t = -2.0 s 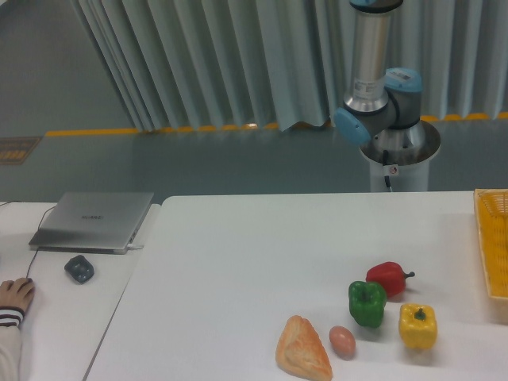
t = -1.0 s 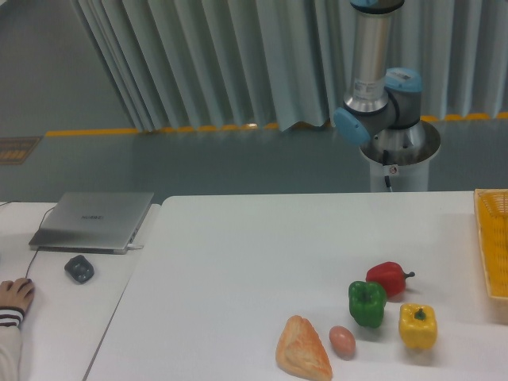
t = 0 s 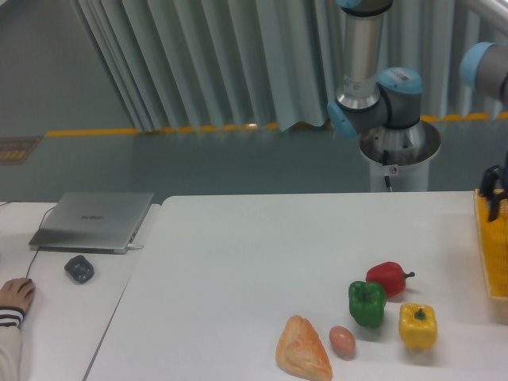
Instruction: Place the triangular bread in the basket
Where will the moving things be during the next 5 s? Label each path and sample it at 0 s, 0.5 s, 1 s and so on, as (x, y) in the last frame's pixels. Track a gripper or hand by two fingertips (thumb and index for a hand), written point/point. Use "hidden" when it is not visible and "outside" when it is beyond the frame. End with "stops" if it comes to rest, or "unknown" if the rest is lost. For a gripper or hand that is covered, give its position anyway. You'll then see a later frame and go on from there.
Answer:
gripper: outside/(501, 217) (494, 267)/(445, 247) (440, 281)/(395, 262) (408, 282)/(367, 261) (382, 290)/(345, 268) (359, 311)/(321, 292) (340, 321)/(300, 306) (323, 328)/(284, 314) (315, 337)/(277, 321) (315, 342)/(277, 326) (318, 346)/(281, 330)

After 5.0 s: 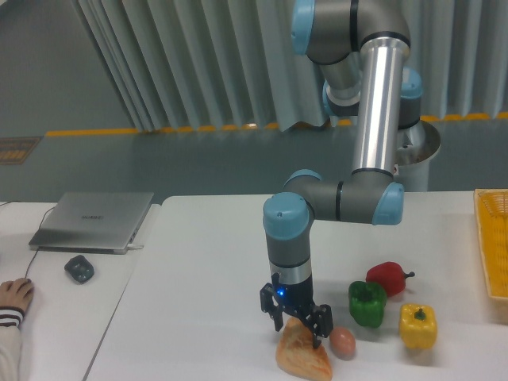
triangular bread: (302, 351) (298, 348) (299, 327) (326, 294) (383, 252) (434, 232) (487, 222) hidden hidden hidden hidden
human hand: (1, 291)/(9, 282) (1, 291)/(9, 281) (1, 291)/(9, 281) (1, 291)/(9, 281) (1, 291)/(9, 281) (0, 291)/(9, 281) (0, 291)/(8, 282) (0, 291)/(8, 282) (1, 291)/(10, 280) (0, 297)/(5, 287) (0, 344)/(6, 330)
gripper: (318, 346)/(281, 330) (303, 343)/(297, 340) (305, 322)/(298, 319) (333, 287)/(327, 283) (390, 242)/(385, 237) (442, 220)/(438, 215) (498, 212)/(495, 206) outside outside outside outside

